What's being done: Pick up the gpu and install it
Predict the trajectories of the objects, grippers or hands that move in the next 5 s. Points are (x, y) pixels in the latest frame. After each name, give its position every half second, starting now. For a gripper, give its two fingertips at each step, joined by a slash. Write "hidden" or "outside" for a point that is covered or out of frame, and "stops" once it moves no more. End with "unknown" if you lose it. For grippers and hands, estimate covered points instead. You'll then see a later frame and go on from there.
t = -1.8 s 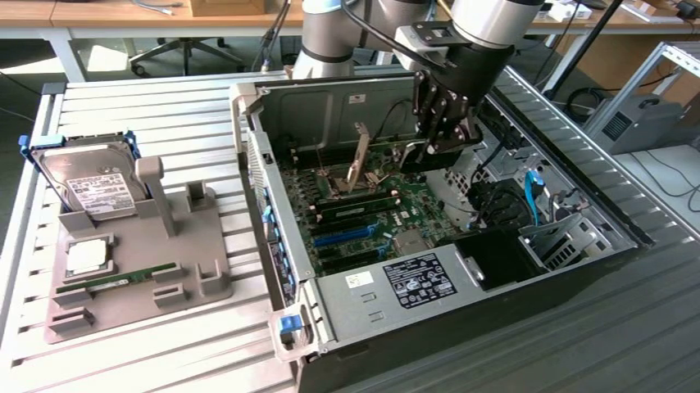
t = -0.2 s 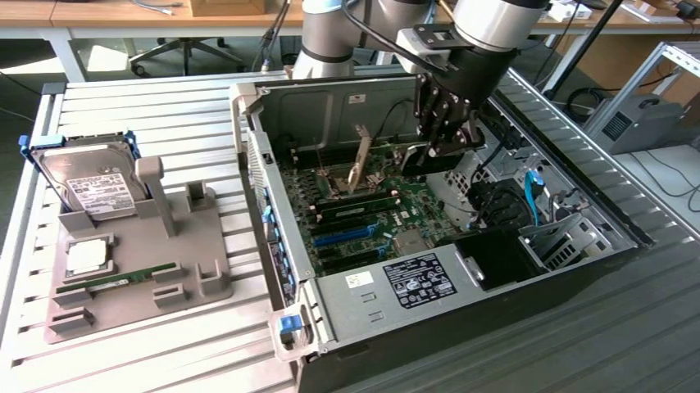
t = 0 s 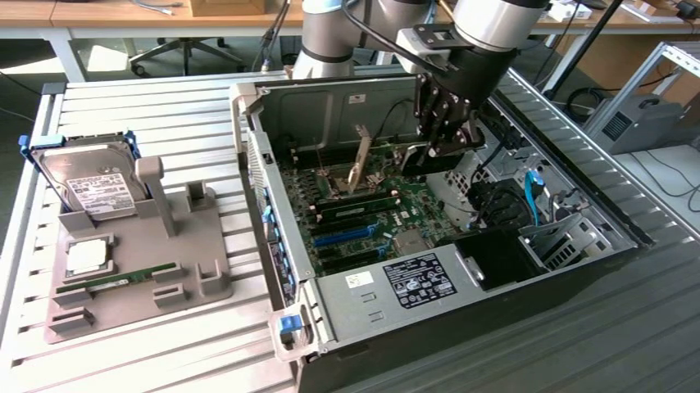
graphics card with metal bracket: (407, 163) (399, 164) (392, 166) (386, 167) (379, 169) (374, 172) (372, 179) (368, 189) (367, 192) (363, 194) (360, 195)
black robot gripper: (421, 164)/(418, 154) (414, 165)/(411, 155) (408, 167)/(405, 157) (402, 168)/(399, 158) (395, 169)/(392, 159) (390, 172)/(387, 162) (387, 180)/(384, 170) (384, 191)/(380, 181) (382, 195)/(379, 185) (378, 196)/(375, 186) (374, 196)/(371, 187)

